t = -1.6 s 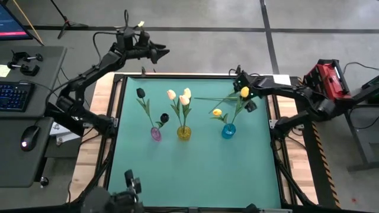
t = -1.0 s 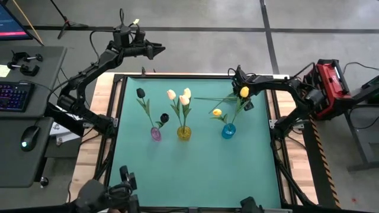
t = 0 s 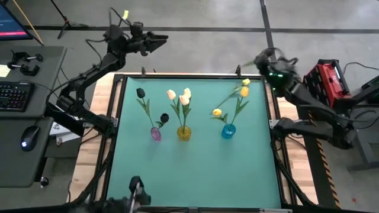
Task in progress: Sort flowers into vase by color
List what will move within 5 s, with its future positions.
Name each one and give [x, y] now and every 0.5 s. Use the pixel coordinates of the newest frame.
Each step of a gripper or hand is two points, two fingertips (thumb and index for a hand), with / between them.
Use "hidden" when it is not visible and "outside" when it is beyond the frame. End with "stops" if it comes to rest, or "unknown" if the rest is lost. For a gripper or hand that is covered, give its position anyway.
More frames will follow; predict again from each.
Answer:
black tulip: [256, 61] [227, 91] [195, 115] [157, 120] [147, 120] [147, 118] [147, 114] [147, 110] stops
black tulip: [162, 123] [162, 123] [162, 123] [162, 123] hidden hidden hidden [162, 132] stops
robot's left gripper: [168, 38]/[166, 41] [156, 41]/[149, 48] [138, 51]/[132, 59] [127, 57]/[122, 68] [122, 58]/[117, 70] [122, 58]/[116, 69] [121, 57]/[116, 69] [121, 54]/[116, 65] [142, 62]/[138, 73] [163, 53]/[161, 63] [172, 40]/[172, 45]
robot's right gripper: [256, 59]/[256, 59] [249, 59]/[249, 59] [198, 110]/[198, 110] [152, 113]/[152, 113] [142, 114]/[142, 114] [144, 116]/[144, 116] [144, 114]/[148, 109] [148, 100]/[159, 88] [197, 78]/[213, 70] [241, 67]/[255, 65] [248, 70]/[259, 73]

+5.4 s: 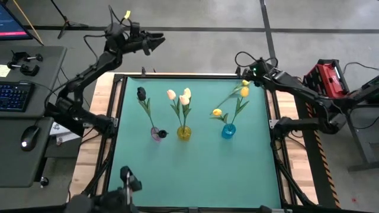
yellow tulip: [232, 94] [232, 94] [232, 89] [234, 76] [236, 62] [238, 76] [240, 95] [239, 99] [240, 100] [237, 103] [233, 109]
hand on the left: outside outside [134, 201]/[130, 187] [137, 199]/[134, 184] [141, 197]/[138, 180] outside outside outside outside outside outside
robot's left gripper: [163, 35]/[165, 38] [170, 46]/[169, 48] [170, 48]/[169, 49] [170, 48]/[169, 49] [165, 34]/[162, 36] [171, 36]/[164, 40] [185, 53]/[176, 60] [177, 49]/[168, 56] [177, 48]/[168, 55] [177, 47]/[168, 54] [176, 44]/[167, 50]
robot's right gripper: [249, 76]/[258, 81] [246, 84]/[254, 92] [233, 86]/[241, 93] [237, 90]/[239, 91] [237, 62]/[238, 62] [238, 62]/[238, 62] [242, 92]/[242, 92] [237, 96]/[237, 96] [236, 97]/[236, 97] [234, 100]/[234, 100] [234, 110]/[237, 102]

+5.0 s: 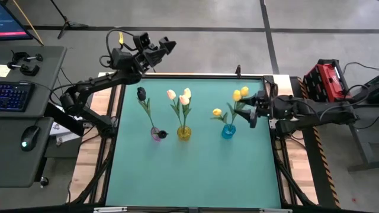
robot's left gripper: [176, 44]/[167, 50] [179, 51]/[172, 57] [170, 98]/[170, 98] [155, 113]/[155, 113] [143, 109]/[143, 109] [140, 106]/[140, 106] [141, 107]/[141, 107] stops
robot's right gripper: [234, 110]/[237, 102] [247, 104]/[250, 95] [249, 101]/[250, 101] [249, 99]/[249, 99] [253, 98]/[253, 98] [254, 101]/[254, 101] [249, 110]/[249, 110] [248, 113]/[248, 113] [245, 117]/[245, 117] [238, 125]/[238, 125] [238, 125]/[238, 125]

